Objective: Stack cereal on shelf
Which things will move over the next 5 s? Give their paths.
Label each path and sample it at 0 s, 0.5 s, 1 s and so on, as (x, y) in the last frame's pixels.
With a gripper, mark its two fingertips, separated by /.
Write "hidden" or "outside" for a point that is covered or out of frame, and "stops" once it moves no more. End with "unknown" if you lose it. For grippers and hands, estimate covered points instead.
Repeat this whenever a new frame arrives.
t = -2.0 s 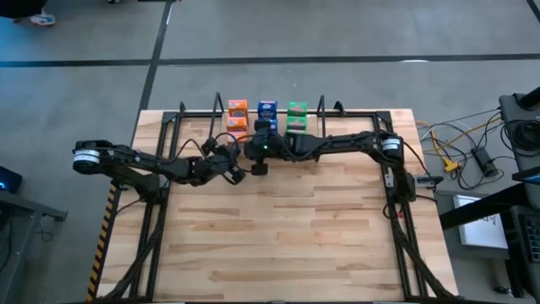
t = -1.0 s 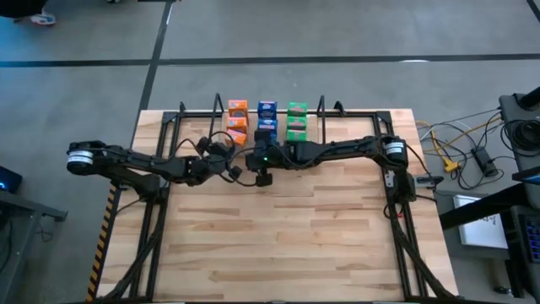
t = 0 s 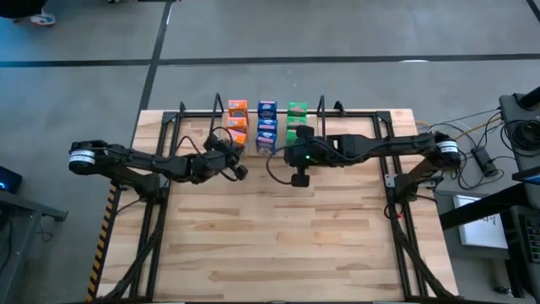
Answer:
robot's left gripper: (244, 147)/(244, 147) (251, 144)/(251, 144) (251, 145)/(251, 145) (225, 141)/(225, 141) (225, 138)/(225, 138) (229, 135)/(229, 135) (230, 136)/(230, 136) (231, 138)/(231, 138) (228, 138)/(228, 138) (218, 164)/(218, 164) (211, 169)/(211, 169)
robot's right gripper: (284, 156)/(284, 156) (286, 160)/(286, 160) (281, 161)/(281, 160) (268, 141)/(268, 141) (250, 130)/(250, 130) (242, 132)/(242, 132) (242, 135)/(242, 135) (243, 134)/(243, 134) (246, 138)/(246, 138) (268, 156)/(268, 156) (297, 167)/(297, 167)

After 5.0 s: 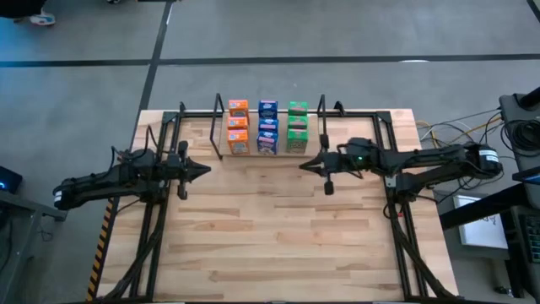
robot's right gripper: (297, 167)/(297, 167) (295, 156)/(295, 156) (276, 147)/(276, 147) (274, 146)/(274, 145) (276, 157)/(276, 157) (294, 167)/(294, 167) (325, 169)/(325, 169) (343, 170)/(343, 170) (347, 178)/(347, 178) (342, 182)/(342, 182) (341, 182)/(341, 182)

